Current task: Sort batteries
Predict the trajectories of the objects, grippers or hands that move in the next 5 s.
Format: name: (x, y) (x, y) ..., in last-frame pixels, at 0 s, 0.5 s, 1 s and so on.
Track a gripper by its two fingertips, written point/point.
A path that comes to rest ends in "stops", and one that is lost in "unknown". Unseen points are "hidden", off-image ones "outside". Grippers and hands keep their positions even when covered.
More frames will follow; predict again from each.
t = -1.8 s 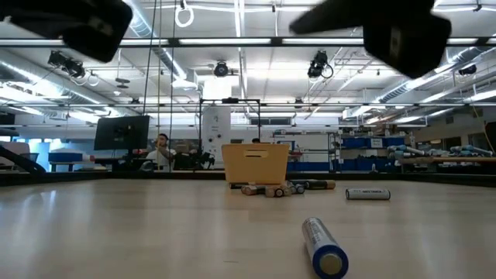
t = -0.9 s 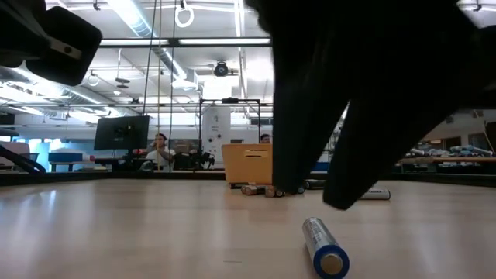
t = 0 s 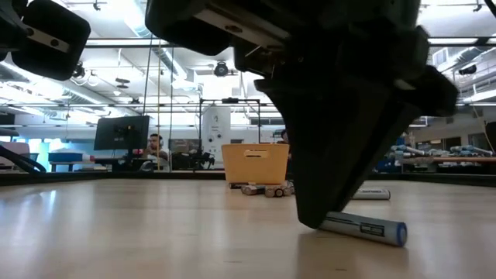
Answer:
silver and blue battery: (359, 227) (354, 220) (361, 215) (361, 215) (365, 215) (366, 215) (358, 217) (370, 210) (367, 197) (363, 184) (360, 174)
robot's left gripper: (10, 33)/(6, 32) (13, 33)/(8, 31) (11, 33)/(7, 32) (5, 31)/outside outside stops
robot's right gripper: (317, 216)/(325, 215) (313, 198)/(319, 197) (338, 149)/(346, 150) (335, 209)/(342, 202) (332, 222)/(338, 216) (332, 216)/(333, 215) (311, 175)/(313, 174) (369, 187)/(373, 181) (382, 236)/(382, 234) (365, 204)/(366, 202) (368, 172)/(369, 172)

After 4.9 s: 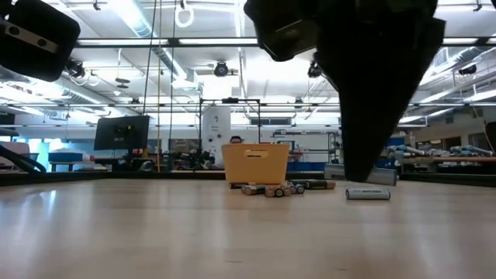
robot's left gripper: outside outside outside outside (87, 97)/(85, 97) (132, 105)/(130, 105) (196, 97)/(195, 97) (209, 95)/(209, 95) (217, 89)/(216, 88) (228, 86)/(228, 85) (230, 88)/(230, 88)
robot's right gripper: (360, 172)/(361, 172) outside outside outside outside outside (367, 154)/(360, 157) (385, 186)/(376, 185) (385, 195)/(375, 194) (376, 193)/(368, 192) (369, 188)/(362, 189)

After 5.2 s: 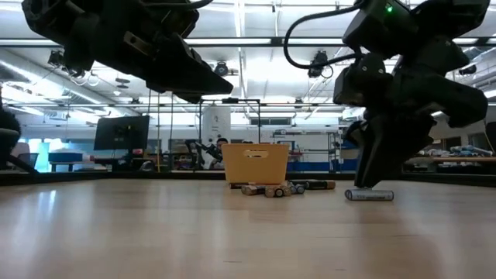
silver and blue battery: (363, 194) (365, 194) (359, 194) (354, 193) (363, 167) (380, 124) (459, 57) hidden hidden hidden hidden
robot's left gripper: (231, 89)/(231, 88) (244, 117)/(244, 117) (247, 112)/(246, 112) (246, 112)/(246, 112) (246, 112)/(246, 112) (246, 113)/(245, 112) (246, 112)/(246, 112) (247, 111)/(246, 110) (247, 110)/(246, 110) (247, 109)/(247, 109) (248, 107)/(248, 106)
robot's right gripper: (365, 184)/(358, 185) (375, 187)/(363, 187) (364, 182)/(352, 182) (366, 206)/(357, 205) (366, 193)/(363, 193) (382, 125)/(379, 127) outside outside outside outside outside

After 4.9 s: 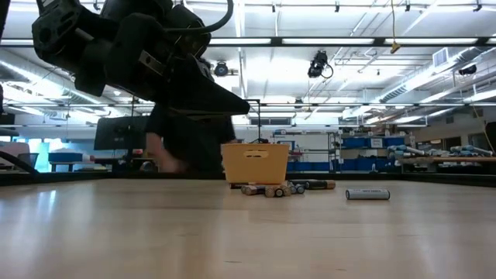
robot's left gripper: (248, 107)/(248, 107) (249, 105)/(248, 105) (249, 105)/(248, 105) (249, 106)/(248, 105) (248, 106)/(248, 106) (249, 129)/(249, 129) (244, 143)/(244, 143) (241, 148)/(241, 148) (241, 149)/(242, 147) (232, 156)/(233, 153) (231, 157)/(233, 154)
robot's right gripper: outside outside outside outside (481, 68)/(480, 68) (380, 75)/(380, 75) (355, 87)/(354, 88) (347, 91)/(346, 94) (339, 83)/(337, 87) (339, 83)/(337, 87) (331, 79)/(330, 82)

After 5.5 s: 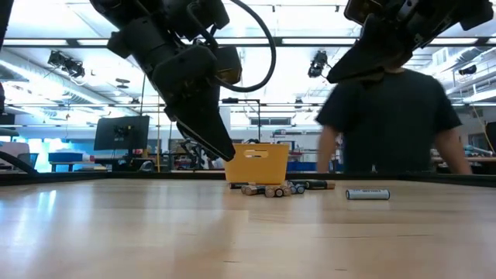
copper-ended battery: (249, 190) (249, 190) (249, 190) (249, 190) (249, 190) (249, 190) (251, 190) (254, 190) (257, 191) stops
robot's left gripper: (231, 159)/(232, 155) (230, 159)/(230, 155) (225, 160)/(225, 156) (227, 149)/(227, 144) (226, 150)/(225, 146) (225, 148)/(224, 143) (237, 145)/(241, 140) (246, 180)/(250, 178) (245, 187)/(249, 187) (244, 192)/(249, 192) (247, 191)/(248, 191)
robot's right gripper: (331, 76)/(329, 79) (334, 75)/(332, 79) (338, 80)/(336, 83) (333, 104)/(331, 107) (340, 102)/(336, 107) (334, 96)/(331, 101) (335, 109)/(332, 113) (330, 148)/(327, 149) (329, 129)/(327, 131) stops

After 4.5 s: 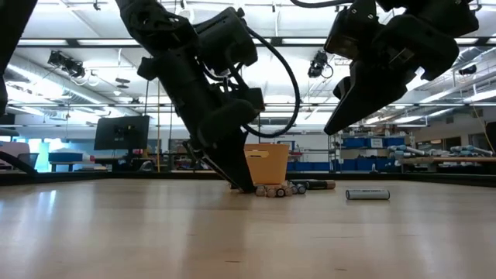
robot's left gripper: (244, 193)/(249, 194) (247, 190)/(248, 191) (247, 147)/(247, 147) (241, 150)/(244, 150) (235, 178)/(242, 181) (234, 185)/(240, 187) (240, 184)/(243, 186) (247, 182)/(247, 182) (234, 184)/(237, 186) (221, 188)/(223, 191) (220, 191)/(221, 192)
robot's right gripper: (330, 129)/(327, 131) (332, 131)/(329, 132) (337, 125)/(334, 127) (336, 116)/(333, 118) stops

